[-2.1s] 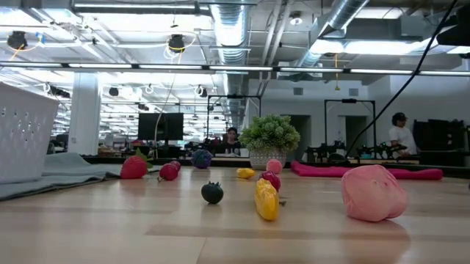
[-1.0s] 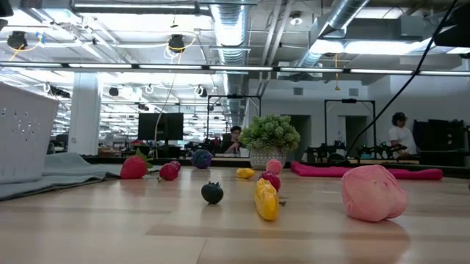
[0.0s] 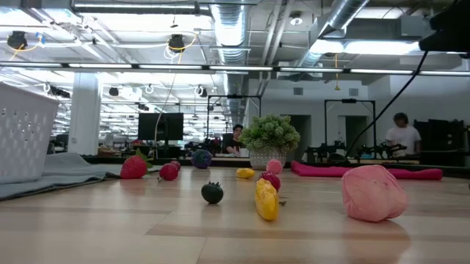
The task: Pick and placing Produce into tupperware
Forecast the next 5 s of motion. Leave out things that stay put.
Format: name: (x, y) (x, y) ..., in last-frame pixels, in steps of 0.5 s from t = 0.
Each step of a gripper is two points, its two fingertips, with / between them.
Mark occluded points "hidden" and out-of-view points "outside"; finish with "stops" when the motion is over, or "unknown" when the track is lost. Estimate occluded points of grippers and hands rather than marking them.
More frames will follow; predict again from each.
robot's right gripper: (432, 32)/(421, 53) (438, 33)/(425, 55) (439, 38)/(425, 59) (420, 45)/(413, 63) (387, 57)/(390, 71) (388, 81)/(390, 98) outside outside outside outside outside

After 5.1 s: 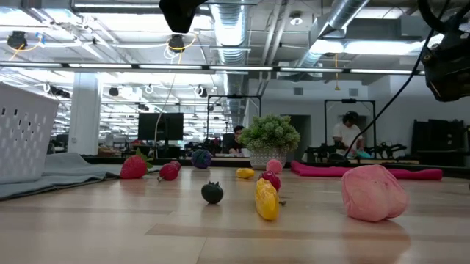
red cherry: hidden hidden hidden hidden hidden (468, 183) (378, 93) hidden hidden hidden hidden
robot's right gripper: outside outside outside outside outside outside (409, 118)/(408, 118) outside outside outside outside

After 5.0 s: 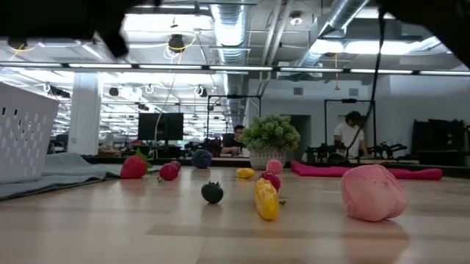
robot's left gripper: outside outside outside outside (189, 22)/outside (199, 86)/(197, 48) (208, 149)/(209, 140) (203, 177)/(205, 178) (212, 200)/(216, 204) (205, 203)/(207, 208) (194, 156)/(193, 155)

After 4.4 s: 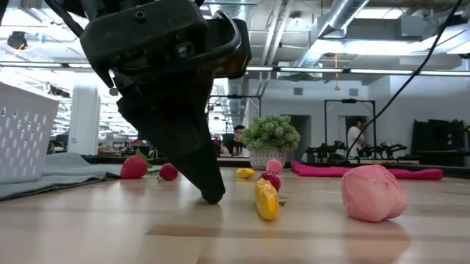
pink peach: (374, 193) (374, 193) (374, 193) (374, 193) (374, 193) (374, 193) (374, 193) (370, 192) (341, 166) (241, 53) (198, 14)
robot's left gripper: (206, 202)/(208, 208) (196, 183)/(194, 184) (141, 86)/(139, 82) outside outside (111, 22)/outside outside outside outside outside outside
robot's right gripper: outside outside outside outside outside (408, 77)/(397, 85) (359, 69)/(346, 100) (373, 197)/(353, 192) (344, 209)/(337, 204) (233, 69)/(237, 83) outside/(174, 16)

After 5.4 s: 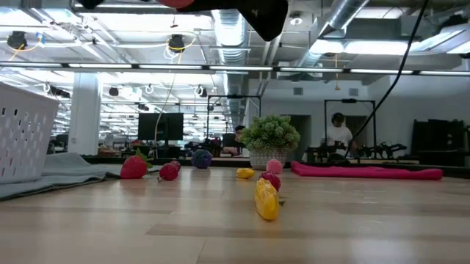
pink peach: (176, 1) hidden hidden hidden hidden (1, 6) hidden hidden hidden hidden hidden
red cherry: (269, 183) (269, 183) (269, 183) (269, 183) (269, 183) (269, 183) (269, 183) (269, 183) (248, 183) (227, 183) (210, 183)
robot's left gripper: outside (183, 8)/outside (175, 2)/outside outside (135, 3)/outside outside outside outside outside outside outside
robot's right gripper: outside/(174, 15) outside/(168, 2) outside/(173, 6) outside/(199, 27) (271, 32)/(261, 74) (328, 33)/(301, 76) (318, 29)/(295, 73) (273, 64)/(269, 89) (269, 167)/(274, 160) (259, 183)/(264, 173) (240, 175)/(245, 167)

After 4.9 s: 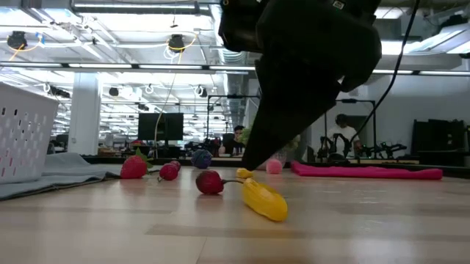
red cherry: (210, 183) (210, 183) (210, 183) (201, 174) (192, 165) hidden hidden hidden hidden hidden hidden
robot's left gripper: outside outside outside outside outside outside outside outside outside outside (128, 45)/(127, 39)
robot's right gripper: (243, 176)/(248, 168) (224, 167)/(232, 162) (224, 191)/(233, 182) (224, 201)/(229, 195) (173, 138)/(173, 138) (74, 7)/(75, 8) (13, 14)/(15, 15) outside (133, 76)/(141, 85) outside outside

